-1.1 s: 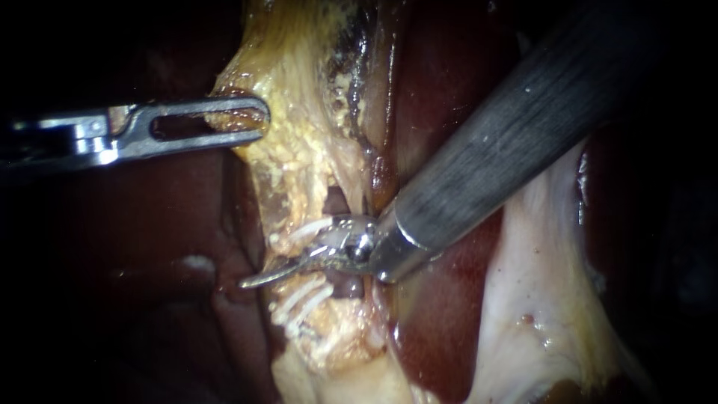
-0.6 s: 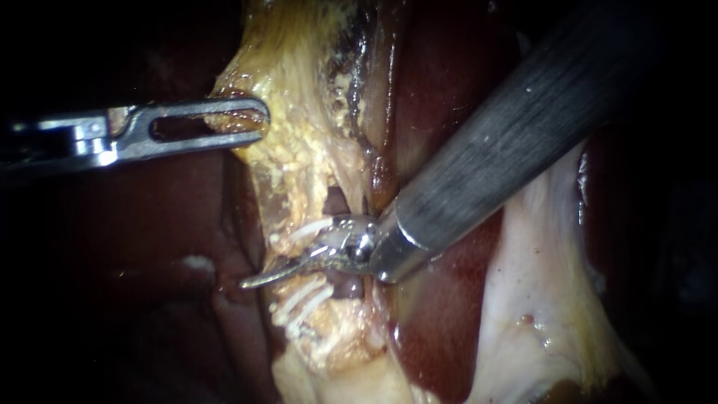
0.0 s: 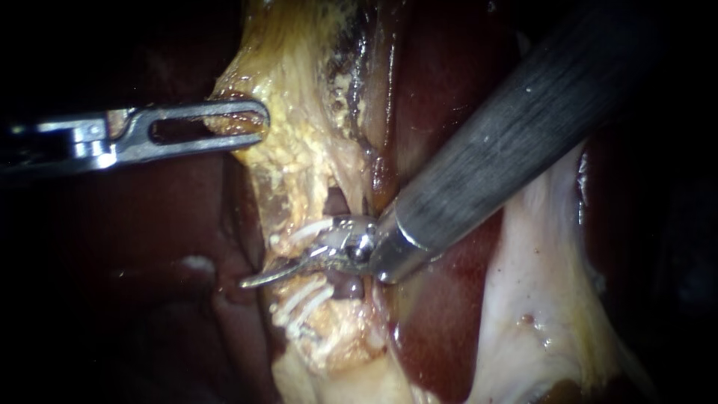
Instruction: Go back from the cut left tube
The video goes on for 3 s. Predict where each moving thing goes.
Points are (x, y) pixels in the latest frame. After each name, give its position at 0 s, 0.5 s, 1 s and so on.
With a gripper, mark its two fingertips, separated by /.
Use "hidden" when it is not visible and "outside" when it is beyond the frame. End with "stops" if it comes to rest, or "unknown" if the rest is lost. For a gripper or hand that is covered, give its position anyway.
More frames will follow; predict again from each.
right gripper: (241, 282)/(239, 285) (248, 273)/(261, 298) (263, 267)/(284, 302) (300, 259)/(326, 298) (345, 239)/(374, 286) (387, 214)/(417, 269) (421, 193)/(451, 256)

